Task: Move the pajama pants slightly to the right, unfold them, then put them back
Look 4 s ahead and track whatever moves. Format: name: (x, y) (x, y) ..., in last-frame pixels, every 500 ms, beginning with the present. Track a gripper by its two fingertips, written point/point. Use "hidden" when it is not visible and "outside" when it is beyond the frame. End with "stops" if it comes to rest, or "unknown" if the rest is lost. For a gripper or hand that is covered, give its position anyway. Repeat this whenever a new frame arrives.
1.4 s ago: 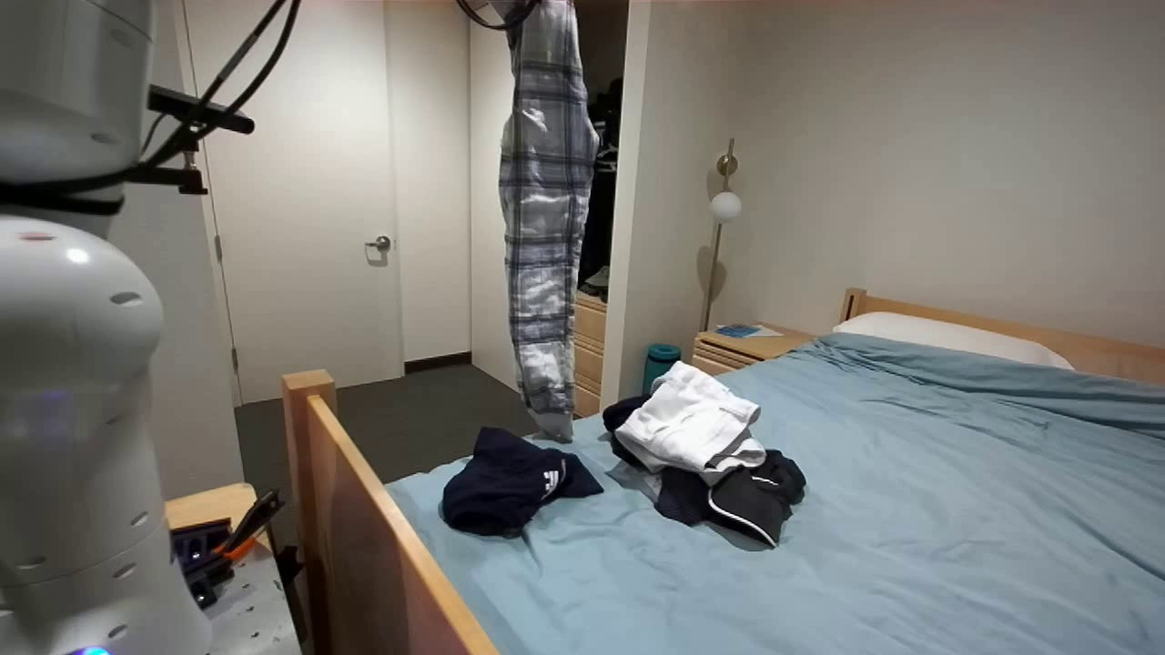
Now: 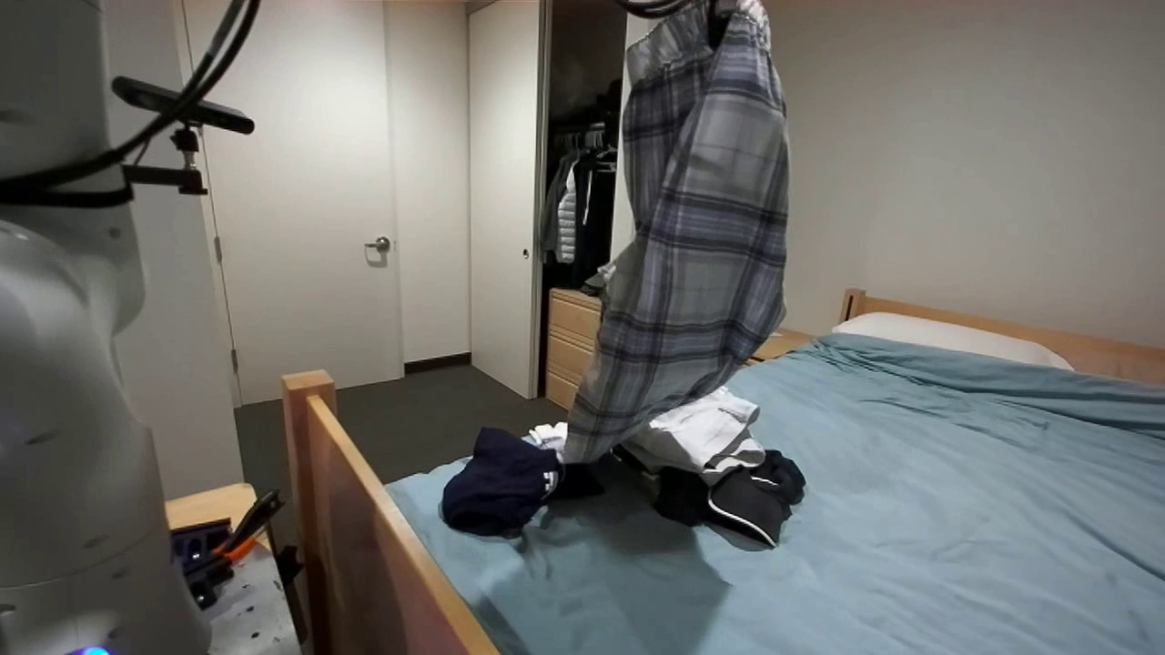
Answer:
gray plaid pajama pants: (692, 240) (713, 269) (712, 274) (702, 287) (709, 351) (728, 426) (750, 502) (738, 558) (701, 582)
gripper: (721, 47)/(718, 48) (749, 103)/(746, 103) (750, 107)/(747, 108) (732, 116)/(729, 117) (745, 170)/(743, 169) (806, 404)/(804, 402) (892, 533)/(888, 530) (983, 599)/(978, 594) outside

